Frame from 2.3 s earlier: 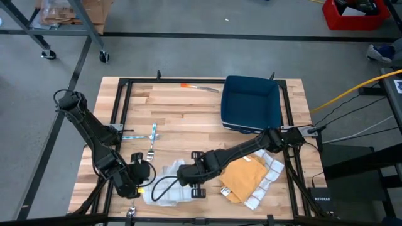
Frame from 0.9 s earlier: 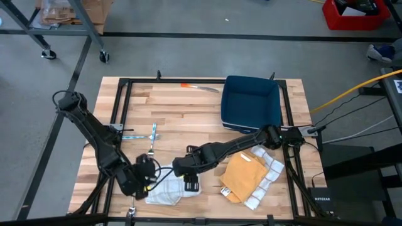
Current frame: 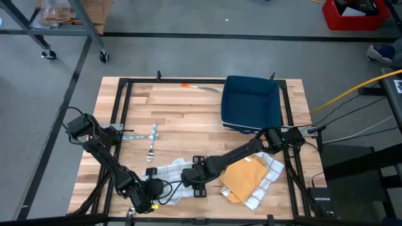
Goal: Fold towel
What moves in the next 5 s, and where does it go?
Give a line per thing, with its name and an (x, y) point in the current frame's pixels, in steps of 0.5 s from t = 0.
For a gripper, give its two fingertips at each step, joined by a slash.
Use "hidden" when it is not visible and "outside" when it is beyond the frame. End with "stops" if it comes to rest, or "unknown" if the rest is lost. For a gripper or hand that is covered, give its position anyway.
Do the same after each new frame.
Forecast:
robot's left gripper: (160, 190)/(159, 194) (158, 191)/(157, 195) (158, 178)/(158, 182) (163, 160)/(163, 164) (165, 158)/(165, 162) (159, 173)/(159, 177) (159, 182)/(159, 185) (154, 175)/(154, 178) (151, 176)/(151, 180) (147, 181)/(147, 185) (149, 172)/(148, 175)
robot's right gripper: (195, 184)/(195, 174) (192, 185)/(192, 176) (183, 188)/(183, 178) (183, 197)/(183, 186) (188, 198)/(188, 188) (191, 180)/(192, 170) (189, 172)/(190, 163) (187, 175)/(188, 165) (192, 193)/(196, 184) (189, 203)/(195, 195) (182, 208)/(190, 202)

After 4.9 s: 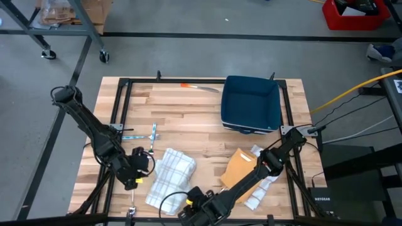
white plaid towel: (170, 181) (170, 181) (170, 181) (170, 181) (171, 181) (172, 182) (174, 182) (177, 183) (189, 181) (203, 180) (216, 181)
robot's left gripper: (149, 173)/(148, 177) (152, 164)/(153, 169) (154, 160)/(155, 168) (158, 160)/(161, 168) (160, 160)/(163, 166) (161, 161)/(164, 167) (166, 166)/(167, 169) (173, 174)/(173, 175) (184, 172)/(184, 172) (202, 173)/(202, 173) (214, 174)/(214, 174)
robot's right gripper: (184, 207)/(192, 202) (180, 205)/(188, 200) (180, 206)/(188, 202) (180, 204)/(188, 202) (178, 201)/(186, 200) (176, 192)/(184, 192) (179, 190)/(181, 190) (180, 189)/(180, 189) (190, 188)/(191, 188) (202, 186)/(202, 186) (215, 186)/(216, 186)

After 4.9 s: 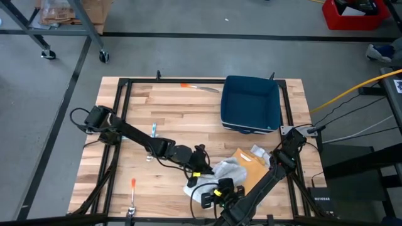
white plaid towel: (215, 181) (218, 180) (224, 182) (237, 178) (243, 175) stops
robot's left gripper: (213, 175)/(213, 175) (216, 171)/(216, 171) (224, 174)/(224, 174) (235, 175)/(235, 175) (241, 165)/(241, 165) (241, 161)/(241, 162) (241, 154)/(241, 161) (244, 150)/(244, 158) (238, 170)/(235, 178) (233, 182)/(230, 189) (233, 178)/(231, 185)
robot's right gripper: (214, 186)/(214, 186) (218, 188)/(218, 188) (223, 193)/(223, 193) (244, 185)/(244, 185) (251, 186)/(252, 186) (256, 185)/(257, 185) (254, 193)/(261, 191) (255, 196)/(264, 194) (254, 198)/(261, 194) (248, 184)/(255, 180) (246, 185)/(253, 182)

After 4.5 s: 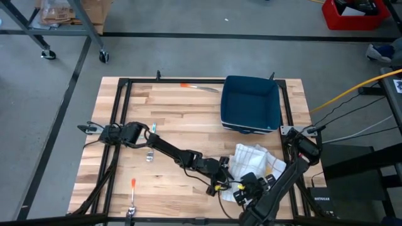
white plaid towel: (244, 174) (244, 174) (244, 173) (245, 174) (245, 174) (244, 174) (244, 173) (236, 170) (218, 171) (206, 173) (206, 173)
orange cloth: (248, 175) (248, 175) (248, 175) (248, 175) (248, 175) (248, 175) (248, 174) hidden hidden (210, 174) (209, 174)
white towel with dark grid lines: (262, 177) (262, 177) (262, 177) (262, 177) (262, 177) (262, 177) (262, 175) (251, 172) (234, 173) (223, 174) (222, 174)
robot's left gripper: (233, 182)/(230, 189) (233, 178)/(231, 185) (242, 170)/(239, 178) (245, 145)/(244, 152) (243, 151)/(242, 158) (243, 149)/(242, 156) (221, 169)/(217, 176) (204, 179)/(200, 186) (195, 176)/(191, 183) (188, 170)/(184, 177) (170, 158)/(166, 164)
robot's right gripper: (248, 184)/(255, 180) (246, 185)/(253, 182) (250, 190)/(257, 187) (250, 191)/(257, 187) (249, 191)/(255, 188) (250, 189)/(258, 186) (261, 182)/(268, 180) (252, 178)/(259, 177) (221, 181)/(226, 178) (227, 176)/(233, 173) (240, 186)/(247, 183)

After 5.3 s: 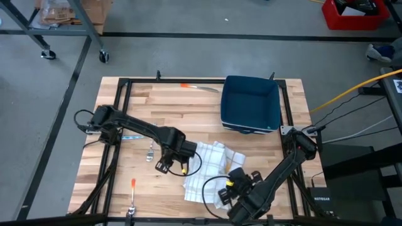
robot's left gripper: (173, 156)/(169, 162) (168, 127)/(166, 135) (135, 108)/(133, 117) (114, 103)/(113, 112) (124, 108)/(123, 116) (146, 122)/(146, 127) (150, 130)/(153, 131) (160, 131)/(161, 131) (165, 133)/(166, 133) (171, 141)/(173, 142) (180, 145)/(183, 145)
robot's right gripper: (231, 183)/(237, 180) (234, 165)/(239, 158) (265, 131)/(267, 120) (285, 106)/(285, 96) (285, 105)/(286, 97) (262, 138)/(261, 134) (255, 142)/(255, 140) (254, 145)/(254, 144) (248, 153)/(249, 151) (242, 161)/(244, 162) (238, 173)/(241, 174)

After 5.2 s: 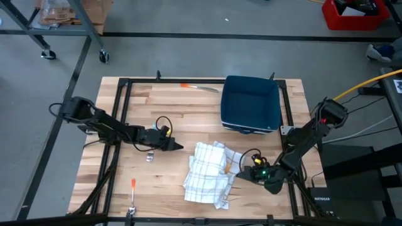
white plaid towel: (206, 173) (206, 173) (206, 173) (206, 173) (207, 174) (210, 176) (211, 172) (216, 162) (226, 142) (237, 121) (241, 106)
white towel with dark grid lines: (222, 174) (222, 174) (222, 174) (222, 174) (222, 174) (222, 175) (222, 172) (226, 161) (236, 140) (245, 120) (250, 102)
robot's left gripper: (181, 149)/(183, 149) (189, 157)/(192, 157) (192, 158)/(195, 159) (192, 157)/(196, 158) (197, 159)/(201, 161) (207, 165)/(211, 167) (214, 163)/(214, 163) (223, 153)/(223, 153) (236, 136)/(236, 136) (245, 115)/(245, 115) (248, 96)/(248, 96)
robot's right gripper: (236, 176)/(239, 176) (235, 177)/(238, 178) (234, 175)/(238, 176) (230, 169)/(235, 170) (228, 169)/(232, 170) (220, 169)/(224, 169) (218, 163)/(219, 163) (223, 151)/(223, 151) (235, 131)/(235, 131) (245, 109)/(246, 110) (251, 91)/(251, 92)

